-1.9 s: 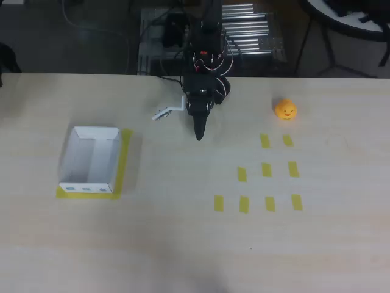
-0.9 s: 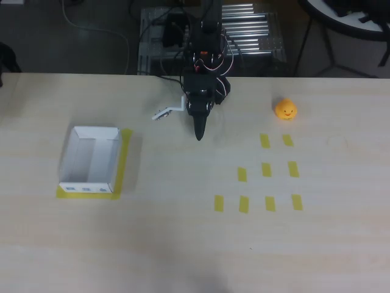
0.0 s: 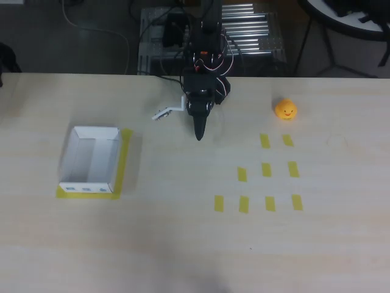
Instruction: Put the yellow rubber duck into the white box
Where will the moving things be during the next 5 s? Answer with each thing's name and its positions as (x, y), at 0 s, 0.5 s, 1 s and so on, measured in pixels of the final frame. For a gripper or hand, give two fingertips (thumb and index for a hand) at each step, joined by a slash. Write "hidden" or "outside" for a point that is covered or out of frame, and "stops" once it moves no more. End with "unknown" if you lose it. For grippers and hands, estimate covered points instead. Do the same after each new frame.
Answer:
gripper: (200, 140)/(200, 141) (200, 139)/(200, 140) (201, 139)/(201, 139) (202, 140)/(202, 140) (204, 128)/(204, 128) (210, 126)/(217, 138) (214, 122)/(250, 134) (230, 109)/(279, 121) (244, 102)/(297, 106) (247, 103)/(297, 106) (247, 99)/(291, 100)

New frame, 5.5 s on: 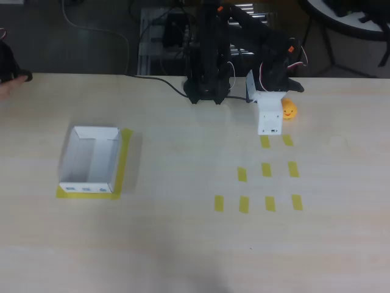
yellow rubber duck: (286, 109) (286, 109) (286, 109) (286, 109) (286, 109) hidden hidden hidden (284, 117) (239, 99) (171, 74)
human hand: (7, 93)/(27, 77) (12, 95)/(33, 81) (18, 97)/(39, 85) (22, 99)/(43, 88) (25, 101)/(46, 90) outside outside outside outside outside outside
gripper: (251, 98)/(294, 98) (254, 93)/(295, 96) (258, 97)/(299, 102) (260, 102)/(300, 108) (259, 104)/(297, 110) (257, 107)/(281, 112) (263, 109)/(275, 111) (290, 110)/(302, 112) (283, 116)/(292, 118) (239, 103)/(244, 99) (173, 80)/(173, 74)

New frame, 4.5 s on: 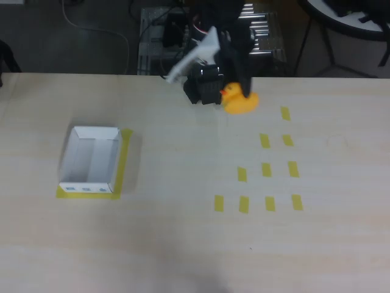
yellow rubber duck: (239, 99) (171, 74) (137, 97) (116, 106) (106, 114) (102, 125) (109, 127) (89, 126) (89, 132) (90, 137) (93, 146)
gripper: (239, 103)/(244, 99) (173, 80)/(173, 74) (133, 107)/(130, 105) (118, 111)/(114, 111) (100, 115)/(95, 114) (106, 127)/(101, 128) (112, 129)/(107, 131) (92, 128)/(86, 129) (93, 135)/(87, 136) (92, 139)/(86, 140) (89, 139)/(73, 142)

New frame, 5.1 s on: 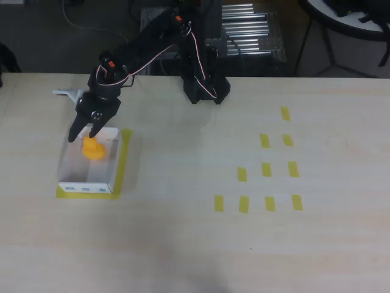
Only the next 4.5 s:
gripper: (89, 139)/(72, 143) (95, 137)/(94, 137) (128, 115)/(128, 115) (178, 93)/(178, 93) (193, 117)/(193, 117) (196, 138)/(196, 138) (198, 143)/(198, 143) stops

